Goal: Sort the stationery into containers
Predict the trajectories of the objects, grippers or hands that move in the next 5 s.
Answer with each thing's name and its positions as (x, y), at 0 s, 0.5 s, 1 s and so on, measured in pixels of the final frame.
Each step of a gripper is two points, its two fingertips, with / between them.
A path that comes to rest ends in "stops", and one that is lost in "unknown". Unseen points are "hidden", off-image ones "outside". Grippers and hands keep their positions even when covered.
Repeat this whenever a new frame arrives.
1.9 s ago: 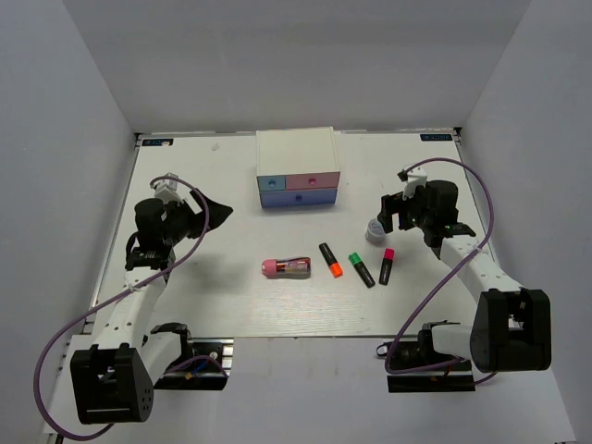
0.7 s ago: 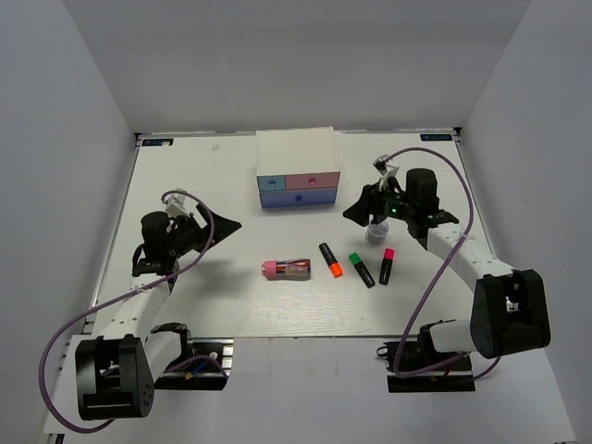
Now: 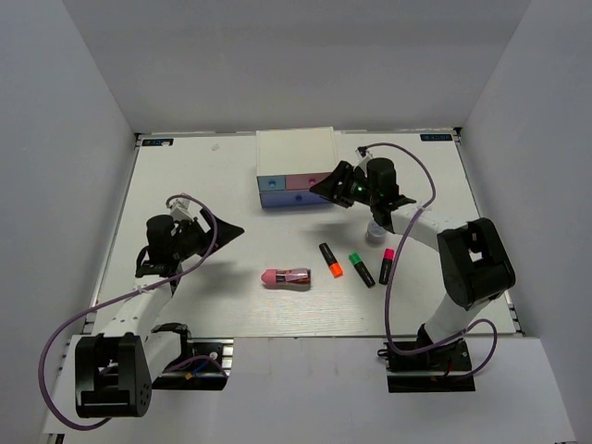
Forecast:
pink-capped clear tube of pens: (286, 277) (286, 281) (286, 280) (286, 276) (286, 271) (286, 268) (286, 266) (286, 268) (286, 271) (286, 275) (286, 279)
pink drawer: (311, 172) (311, 172) (311, 172) (311, 172) (311, 172) (311, 172) (311, 172) (311, 172) (312, 178) (315, 190) (315, 191)
robot's right gripper: (311, 189)/(320, 194) (305, 186)/(312, 192) (308, 188)/(313, 193) (308, 182)/(316, 189) (311, 191)/(318, 196) (313, 186)/(319, 193) (307, 182)/(312, 187) (309, 181)/(314, 186) (311, 182)/(314, 185) (316, 204)/(319, 206) (315, 212)/(322, 217)

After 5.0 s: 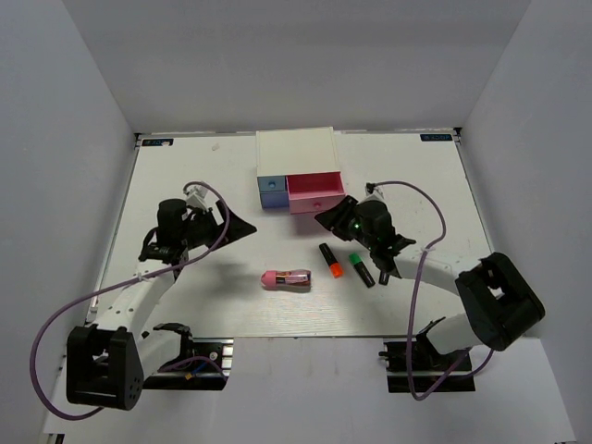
pink-capped clear tube of pens: (286, 279) (286, 276) (286, 272) (286, 271) (287, 274) (288, 270) (306, 237) (328, 198) hidden hidden hidden
robot's left gripper: (239, 236)/(255, 229) (262, 250)/(281, 248) (283, 246)/(296, 258) (288, 256)/(300, 274) (284, 264)/(292, 278) (286, 265)/(293, 276) (304, 228)/(312, 240) (324, 183)/(330, 197) (315, 174)/(320, 187) (314, 169)/(319, 182) (310, 168)/(318, 187)
robot's right gripper: (316, 216)/(324, 221) (323, 229)/(329, 226) (335, 216)/(337, 215) (342, 214)/(352, 207) (345, 213)/(359, 204) (348, 216)/(364, 207) (351, 217)/(368, 209) (353, 218)/(371, 210) (356, 221)/(374, 213) stops

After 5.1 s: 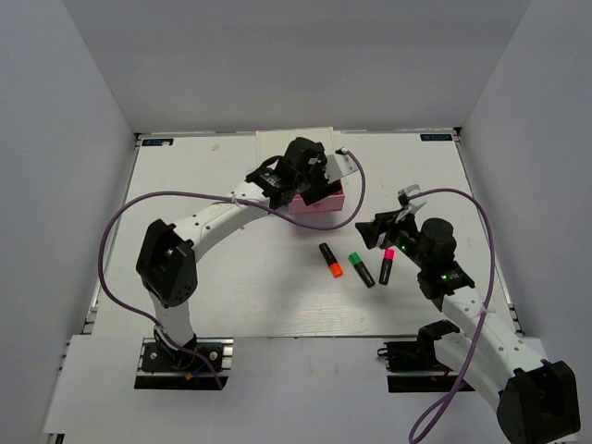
pink-capped clear tube of pens: hidden (313, 194) (313, 194) (313, 189) (310, 179) hidden hidden hidden hidden hidden hidden
pink drawer: (315, 191) (315, 191) (315, 191) (314, 187) (312, 176) (310, 170) (309, 165) stops
robot's left gripper: (308, 164)/(319, 188) (315, 163)/(315, 163) (245, 207)/(272, 210) (241, 239)/(262, 231) (245, 241)/(266, 232) (249, 241)/(269, 233) (254, 241)/(271, 232) (262, 225)/(269, 215) (267, 188)/(270, 178) stops
robot's right gripper: (357, 223)/(375, 214) (349, 230)/(350, 229) (329, 208)/(329, 207) (322, 204)/(323, 202) (317, 194)/(318, 192) (313, 184)/(315, 180) (311, 179)/(314, 171) (316, 216)/(328, 192) (333, 214)/(336, 209) (339, 213)/(342, 208) (341, 212)/(345, 207)

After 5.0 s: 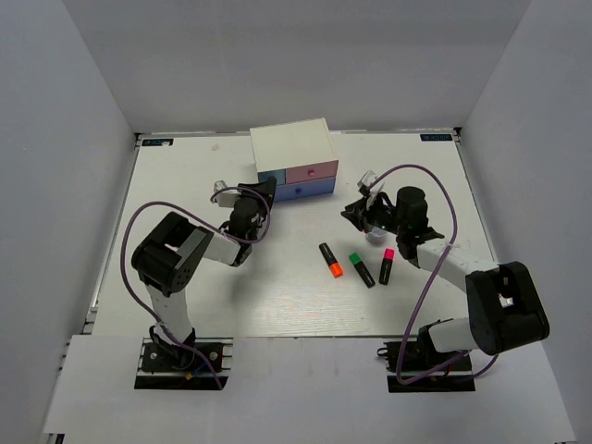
small light blue drawer: (270, 170) (270, 170) (269, 170) (266, 185) (265, 191) stops
robot's left gripper: (271, 186)/(273, 179) (271, 183)/(273, 176) (271, 181)/(272, 178) (266, 197)/(267, 194) (265, 206)/(266, 204) (267, 211)/(268, 208) (264, 226)/(270, 211) (252, 239)/(259, 226) (243, 253)/(251, 240) stops
robot's right gripper: (341, 212)/(345, 207) (343, 211)/(347, 207) (342, 215)/(350, 207) (341, 218)/(355, 201) (348, 213)/(358, 202) (348, 213)/(365, 197) (355, 210)/(376, 194) (369, 213)/(390, 198) (368, 229)/(385, 212) (371, 238)/(386, 219) (371, 243)/(386, 226)

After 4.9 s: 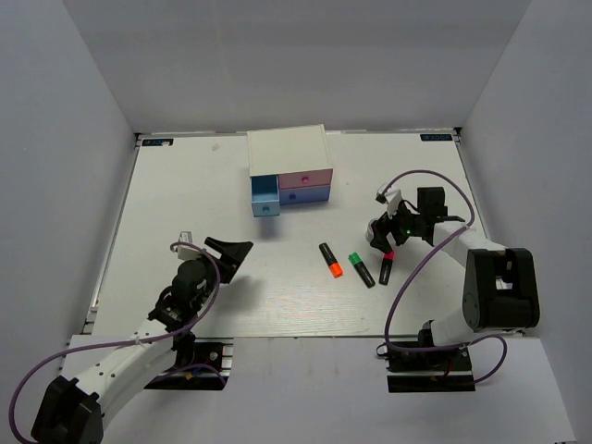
small clear round jar: (376, 231) (375, 231) (372, 226) (359, 197) (345, 169) (317, 175) (296, 196) (287, 218) (276, 229) (273, 234) (265, 201)
robot's left gripper: (242, 256)/(250, 243) (242, 257)/(250, 244) (242, 257)/(250, 244) (242, 257)/(251, 244) (243, 256)/(253, 245) (241, 253)/(250, 244) (252, 240)/(262, 233) (261, 222)/(268, 219) (267, 224)/(274, 221) (267, 227)/(274, 224) (251, 196)/(264, 192)
robot's right gripper: (371, 243)/(386, 225) (371, 245)/(385, 230) (369, 240)/(384, 224) (369, 235)/(378, 223) (355, 169)/(357, 147) (316, 194)/(311, 172) (300, 210)/(293, 188) (292, 233)/(283, 210) (278, 241)/(269, 219) (277, 247)/(266, 219) (301, 242)/(302, 210)

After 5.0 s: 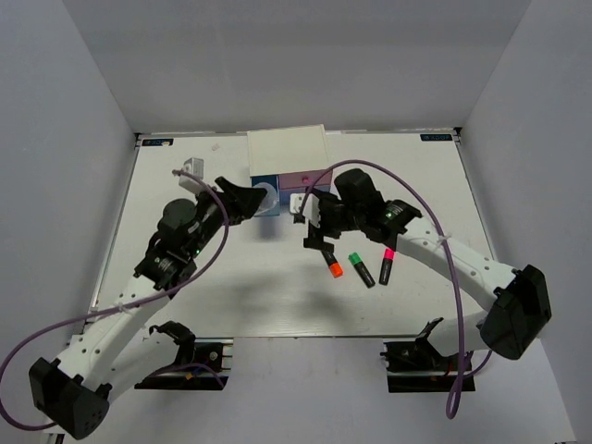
small clear round jar: (265, 197) (269, 170) (266, 185) (265, 190) (266, 192) (267, 194) (267, 194) (267, 194) hidden hidden hidden
robot's left gripper: (251, 192)/(264, 188) (255, 162)/(274, 158) (251, 176)/(271, 174) (250, 178)/(270, 178) (253, 178)/(274, 178) (254, 174)/(276, 174) (222, 207)/(234, 202) (211, 257)/(225, 246) (215, 265)/(229, 253) (221, 263)/(234, 251) (222, 262)/(236, 249)
robot's right gripper: (304, 242)/(306, 211) (331, 230)/(331, 229) (336, 230)/(337, 229) (338, 230)/(339, 227) (338, 230)/(340, 225) (338, 229)/(339, 226) (308, 232)/(307, 229) (276, 226)/(276, 225) (260, 207)/(260, 206) (257, 190)/(257, 188) (258, 178)/(258, 176)

